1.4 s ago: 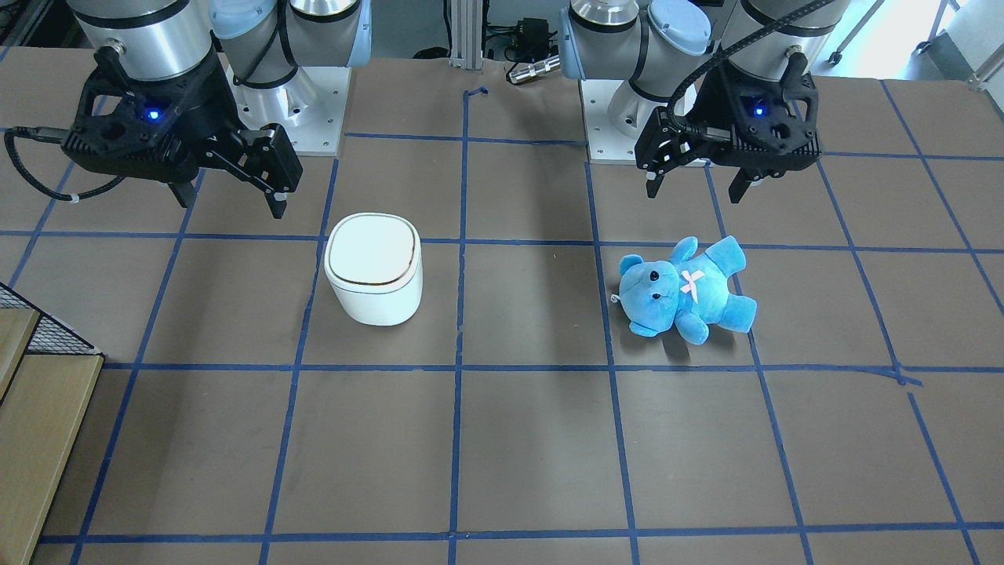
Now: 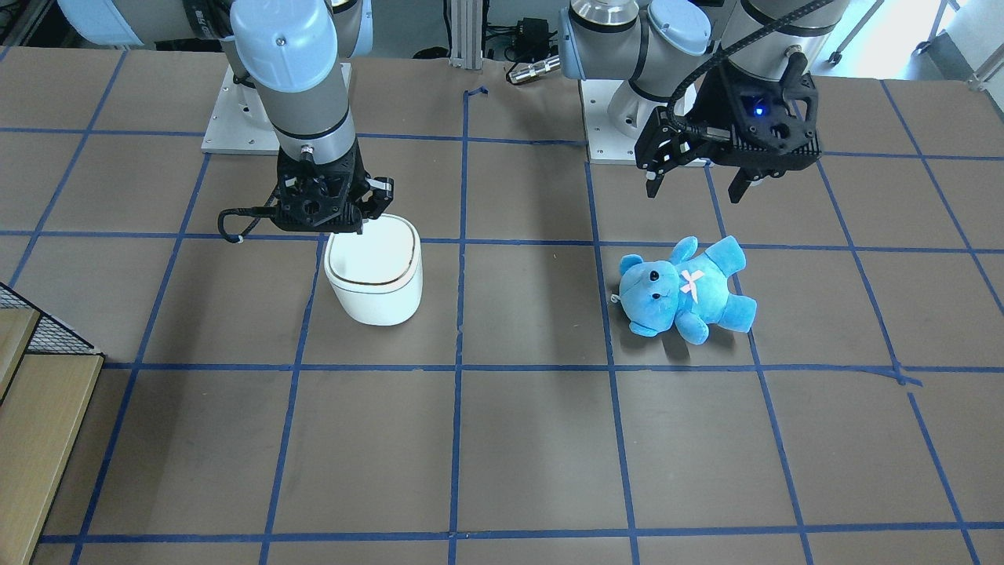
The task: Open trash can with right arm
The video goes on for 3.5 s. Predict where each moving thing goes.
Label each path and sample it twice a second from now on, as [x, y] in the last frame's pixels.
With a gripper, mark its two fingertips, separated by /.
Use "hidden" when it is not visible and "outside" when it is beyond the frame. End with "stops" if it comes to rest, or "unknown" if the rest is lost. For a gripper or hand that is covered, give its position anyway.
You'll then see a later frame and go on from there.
white trash can lid: [372, 246] [372, 248] [373, 249] [379, 242] [387, 231] stops
robot's right gripper: [358, 228]/[333, 227] [363, 240]/[363, 240] [364, 242]/[360, 242] [363, 231]/[314, 230] [278, 228]/[195, 228] [259, 210]/[172, 210] [255, 190]/[166, 190] [256, 189]/[168, 189]

